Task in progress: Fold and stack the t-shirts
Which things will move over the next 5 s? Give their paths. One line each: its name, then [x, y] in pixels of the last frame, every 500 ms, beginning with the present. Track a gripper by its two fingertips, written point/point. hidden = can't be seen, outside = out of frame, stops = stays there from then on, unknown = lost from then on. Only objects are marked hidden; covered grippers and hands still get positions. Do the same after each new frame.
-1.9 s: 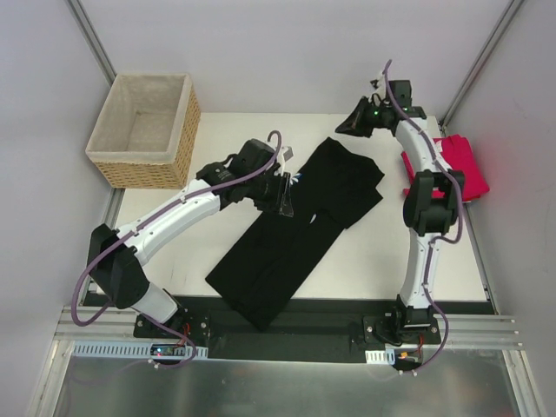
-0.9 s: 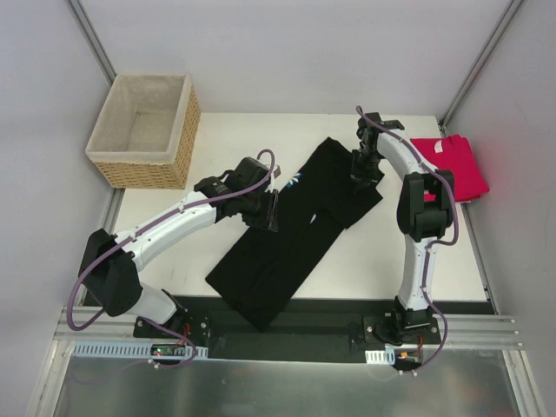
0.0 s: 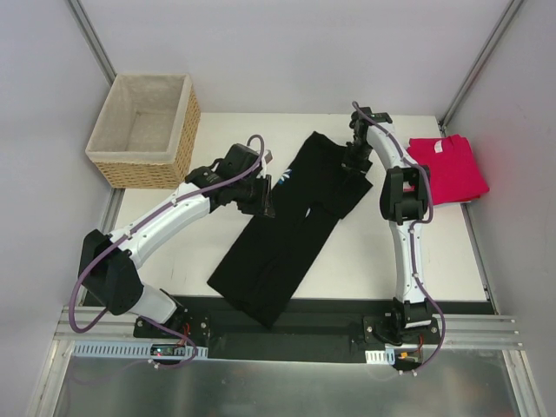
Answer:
black t-shirt: [289, 227] [287, 214] [286, 216] [285, 218] [285, 218] [295, 210] [305, 203] stops
robot's left gripper: [268, 214]/[274, 214] [259, 219]/[265, 219] [257, 222]/[262, 223] [255, 242]/[258, 242] [265, 268]/[265, 268] [290, 268]/[290, 268] [305, 257]/[305, 257] [307, 255]/[308, 255] [301, 251]/[313, 253] [285, 227]/[298, 229] [248, 265]/[260, 264]
robot's right gripper: [345, 182]/[345, 182] [322, 145]/[322, 146] [326, 145]/[326, 145] [349, 85]/[349, 85] [356, 174]/[356, 174] [367, 184]/[367, 184] [371, 192]/[371, 192] [368, 214]/[368, 214] [366, 217]/[372, 218] [354, 250]/[359, 253] [343, 275]/[350, 278]

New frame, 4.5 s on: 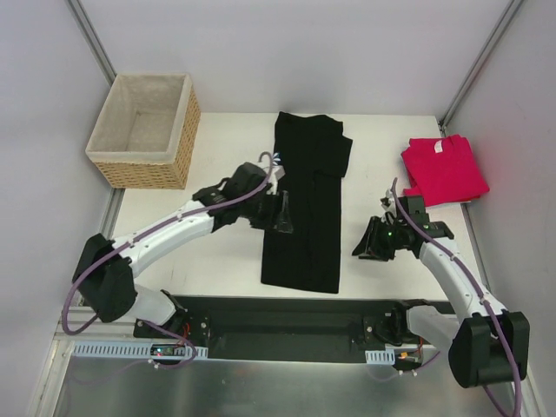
robot's left gripper: [279, 228]/[292, 230] [248, 265]/[261, 264] [254, 259]/[266, 258] [256, 261]/[267, 259] [258, 262]/[268, 260] [259, 262]/[269, 260] [260, 264]/[271, 262] [261, 263]/[271, 261] [260, 264]/[270, 262] [260, 269]/[270, 267] [263, 277]/[265, 276]
robot's right gripper: [353, 253]/[359, 255] [343, 278]/[350, 280] [342, 284]/[349, 286] [338, 276]/[344, 278] [334, 276]/[341, 278] [337, 279]/[343, 281] [334, 278]/[340, 280] [334, 283]/[341, 286] [333, 288]/[339, 291] [335, 290]/[335, 290] [334, 289]/[334, 289]

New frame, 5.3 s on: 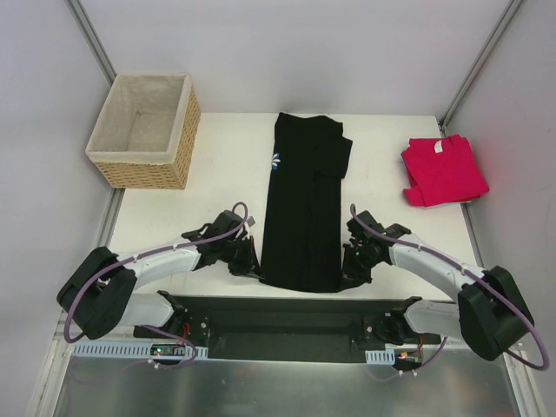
black t-shirt: [306, 202] [305, 210] [304, 219] [304, 222] [304, 216] [305, 204] [305, 200] [306, 198] stops
robot's left gripper: [263, 276]/[264, 276] [260, 283]/[261, 283] [260, 301]/[260, 301] [259, 302]/[259, 302] [262, 291]/[263, 291] [263, 259]/[264, 259] [264, 244]/[265, 244] [267, 226]/[267, 226] [270, 219]/[271, 219] [271, 206]/[271, 206] [273, 205]/[273, 204]
robot's right gripper: [338, 289]/[338, 289] [345, 294]/[345, 294] [351, 304]/[351, 304] [354, 305]/[354, 305] [356, 292]/[356, 292] [360, 268]/[360, 268] [358, 247]/[358, 247] [356, 227]/[356, 227] [349, 217]/[349, 217] [347, 205]/[347, 205] [345, 203]/[345, 203]

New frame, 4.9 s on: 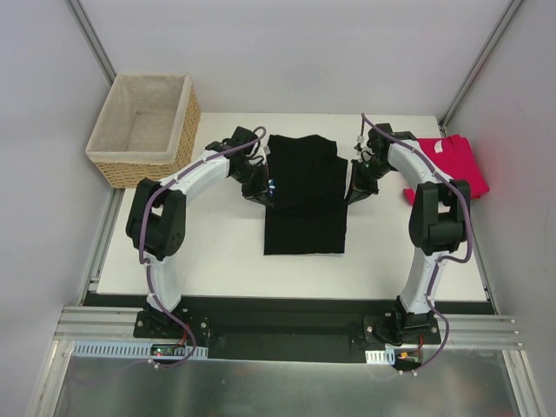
robot's left gripper: [273, 204]/[273, 204] [273, 203]/[276, 202] [264, 194]/[283, 190] [275, 200]/[287, 199] [301, 224]/[307, 225] [315, 209]/[319, 209] [308, 194]/[311, 194] [302, 189]/[310, 189] [280, 215]/[282, 216] [275, 221]/[275, 221] [275, 229]/[276, 229]
robot's right gripper: [347, 203]/[347, 203] [340, 196]/[343, 197] [360, 182]/[369, 184] [360, 187]/[370, 189] [360, 220]/[370, 222] [360, 231]/[370, 233] [361, 234]/[371, 236] [361, 227]/[370, 228] [336, 217]/[336, 217] [335, 228]/[335, 228] [338, 234]/[338, 234]

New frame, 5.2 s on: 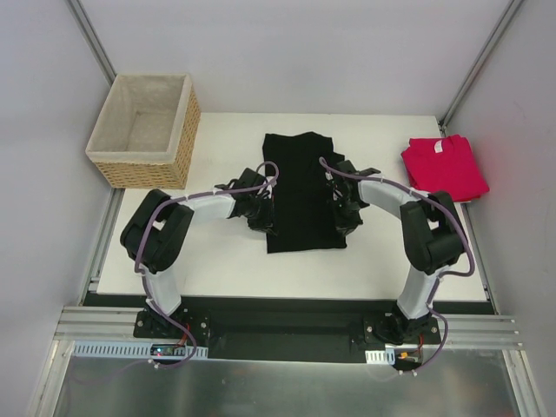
black t-shirt: [303, 193] [293, 209] [288, 216] [288, 216] [288, 216] [289, 217] [291, 218] [295, 220] stops
robot's left gripper: [274, 235]/[274, 235] [255, 263]/[255, 263] [254, 255]/[255, 255] [253, 232]/[255, 232] [252, 225]/[253, 225] [248, 224]/[249, 224] [247, 224]/[248, 224] [246, 226]/[247, 226] [255, 251]/[256, 251] [267, 258]/[268, 258] [272, 261]/[272, 261]
robot's right gripper: [339, 238]/[339, 238] [344, 261]/[344, 261] [347, 247]/[347, 247] [319, 216]/[319, 216] [311, 193]/[311, 193] [311, 199]/[311, 199] [325, 217]/[325, 217] [330, 219]/[330, 219] [317, 230]/[317, 230] [313, 252]/[313, 252] [317, 252]/[317, 252]

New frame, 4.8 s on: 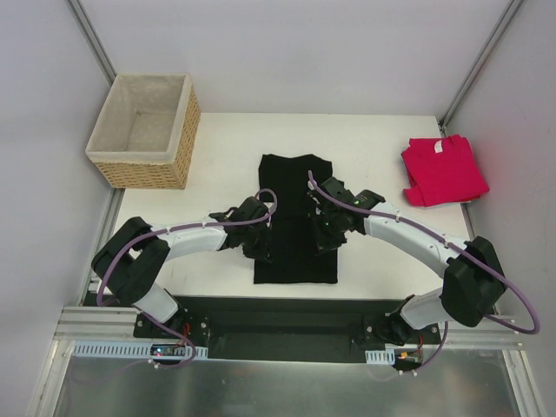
robot's left gripper: [271, 260]/[272, 260] [270, 263]/[275, 264] [263, 233]/[274, 235] [240, 255]/[251, 256] stops
robot's right gripper: [316, 252]/[316, 252] [323, 254]/[326, 253] [333, 276]/[343, 278] [330, 284]/[338, 286] [338, 284]/[345, 286] [339, 271]/[339, 271] [334, 275]/[334, 275] [333, 280]/[333, 280] [337, 269]/[339, 269] [335, 285]/[347, 289] [334, 284]/[346, 289]

